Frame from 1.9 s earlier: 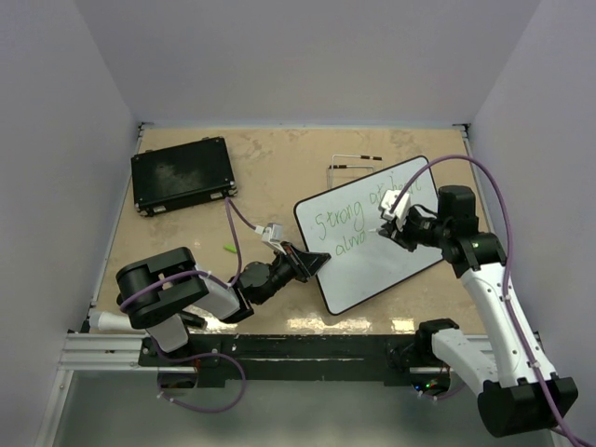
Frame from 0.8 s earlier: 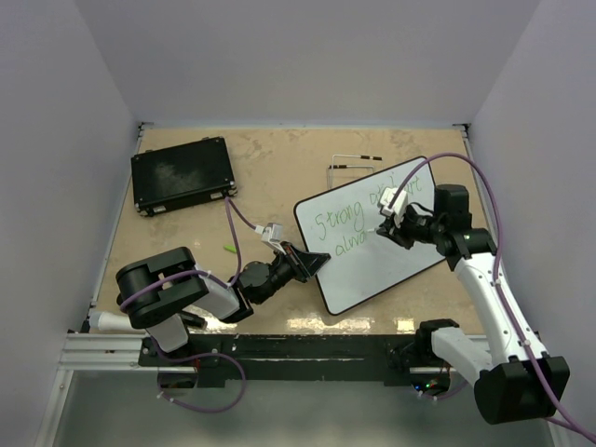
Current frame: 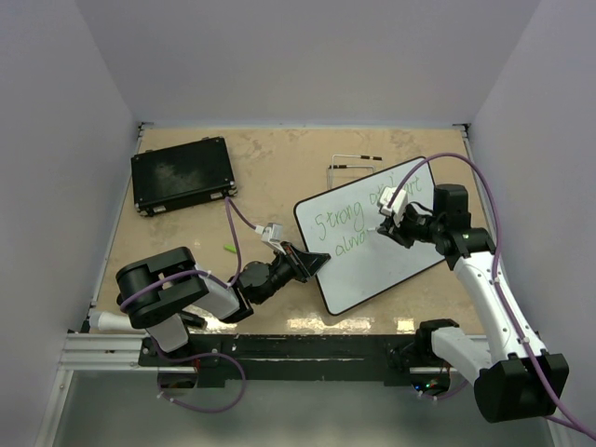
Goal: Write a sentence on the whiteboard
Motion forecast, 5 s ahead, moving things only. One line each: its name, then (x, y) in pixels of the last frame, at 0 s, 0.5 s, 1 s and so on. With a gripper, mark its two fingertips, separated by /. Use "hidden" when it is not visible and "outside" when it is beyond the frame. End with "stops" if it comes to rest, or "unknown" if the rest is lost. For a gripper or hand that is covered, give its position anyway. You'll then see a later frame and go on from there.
white marker with green tip: (385, 229) (385, 234) (385, 235) (387, 230) (388, 228) (389, 235) (389, 242) (388, 240) (390, 231) (394, 225) (396, 221)
robot's right gripper: (380, 229)/(381, 226) (381, 234)/(382, 231) (382, 234)/(384, 231) (383, 229)/(384, 226) (382, 226)/(384, 223) (384, 234)/(385, 230) (385, 245)/(386, 242) (382, 245)/(383, 242) (388, 225)/(389, 222) (391, 220)/(393, 217) (391, 220)/(393, 217)

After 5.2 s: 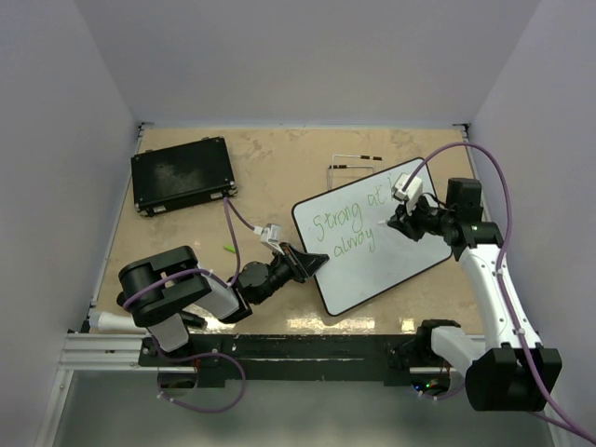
white marker with green tip: (395, 223) (393, 223) (392, 223) (389, 222) (389, 224) (391, 227) (393, 229) (393, 232) (392, 230) (403, 206) (398, 213)
robot's left gripper: (327, 256)/(327, 256) (327, 256)/(327, 256) (327, 256)/(327, 256) (326, 256)/(327, 256) (326, 256)/(327, 256) (326, 256)/(327, 256) (326, 256)/(327, 256) (326, 256)/(327, 256) (326, 256)/(327, 256) (327, 255)/(328, 255) (313, 254)/(314, 255)
robot's right gripper: (390, 222)/(392, 219) (389, 223)/(391, 220) (389, 221)/(390, 219) (384, 221)/(386, 218) (384, 224)/(385, 221) (387, 227)/(388, 224) (388, 228)/(390, 225) (388, 233)/(390, 230) (385, 230)/(387, 227) (399, 203)/(401, 200) (393, 215)/(395, 211)

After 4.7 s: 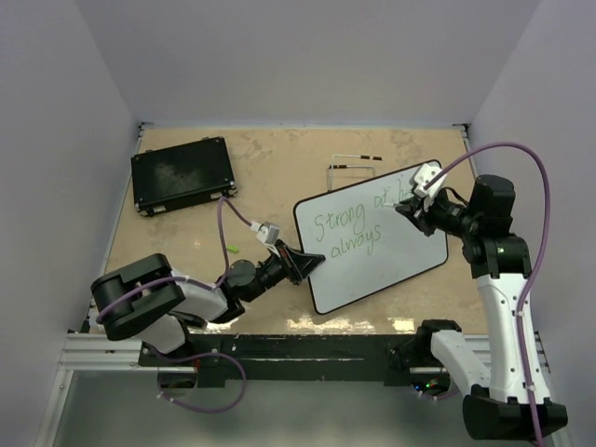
whiteboard with black rim: (374, 234) (356, 232) (339, 217) (336, 205) (340, 209) (340, 214) (339, 218) (344, 223) (352, 215) (350, 219) (346, 226)
white marker with green tip: (403, 208) (394, 218) (389, 221) (388, 221) (387, 218) (386, 211) (386, 214) (386, 217) (386, 212) (386, 225) (387, 227)
robot's left gripper: (323, 254)/(323, 255) (305, 254)/(305, 254) (286, 236)/(286, 236) (291, 225)/(292, 225) (290, 231)/(290, 232) (293, 236)/(294, 236) (292, 242)/(293, 242) (294, 247)/(295, 247) (299, 229)/(300, 230) (295, 234)/(296, 234) (295, 246)/(296, 247)
robot's right gripper: (399, 206)/(401, 203) (389, 220)/(391, 217) (387, 222)/(388, 218) (385, 220)/(387, 216) (384, 216)/(385, 213) (383, 209)/(384, 206) (382, 213)/(384, 210) (382, 219)/(383, 216) (385, 211)/(385, 207) (384, 231)/(385, 227) (383, 228)/(384, 224)

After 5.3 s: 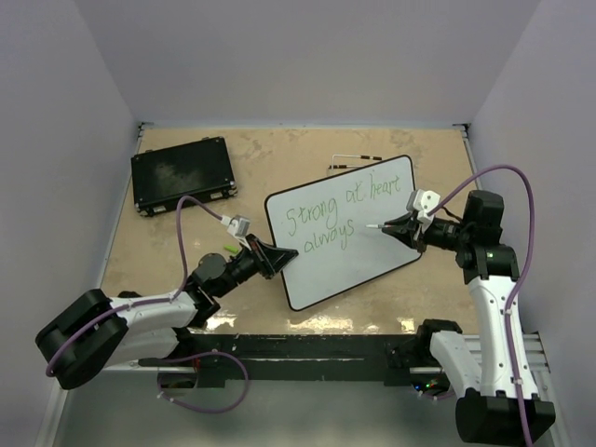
white marker with green tip: (387, 226) (387, 226) (388, 226) (388, 226) (389, 225) (390, 222) (381, 222) (383, 223) (381, 221) (378, 219) (377, 224)
robot's right gripper: (384, 227)/(385, 223) (384, 227)/(386, 224) (384, 226)/(386, 223) (385, 226)/(386, 223) (385, 226)/(386, 222) (387, 223)/(389, 219) (375, 223)/(377, 219) (379, 222)/(381, 219) (377, 220)/(379, 217) (373, 218)/(375, 215) (372, 226)/(373, 222)

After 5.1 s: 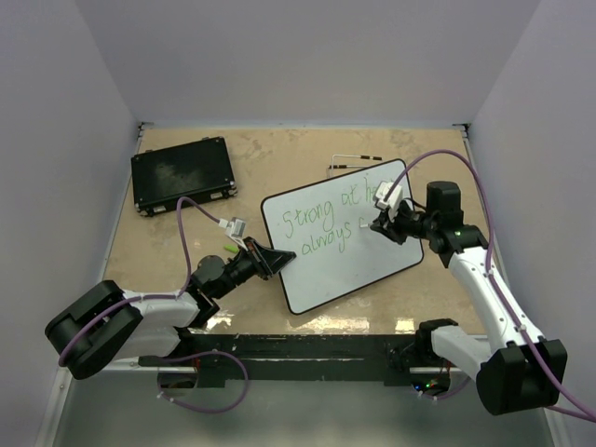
white marker with green tip: (377, 225) (379, 222) (381, 219) (381, 232) (376, 233) (389, 217) (388, 215) (388, 212) (388, 212) (388, 213) (396, 212)
robot's right gripper: (372, 226)/(374, 222) (376, 220)/(378, 217) (376, 218)/(377, 215) (377, 233)/(379, 230) (369, 231)/(371, 227) (383, 218)/(385, 215) (380, 218)/(382, 215) (383, 210)/(385, 208) (382, 219)/(384, 216) (382, 213)/(384, 210) (390, 212)/(393, 209)

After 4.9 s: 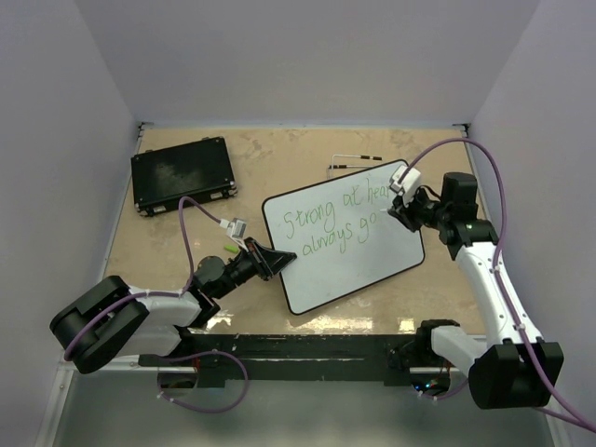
robot's right gripper: (391, 211)/(393, 208) (389, 214)/(391, 211) (393, 209)/(396, 206) (390, 217)/(392, 215) (397, 206)/(400, 203) (401, 205)/(403, 203) (401, 202)/(403, 200) (401, 210)/(403, 208) (401, 208)/(403, 206) (397, 214)/(399, 212) (401, 214)/(404, 211)

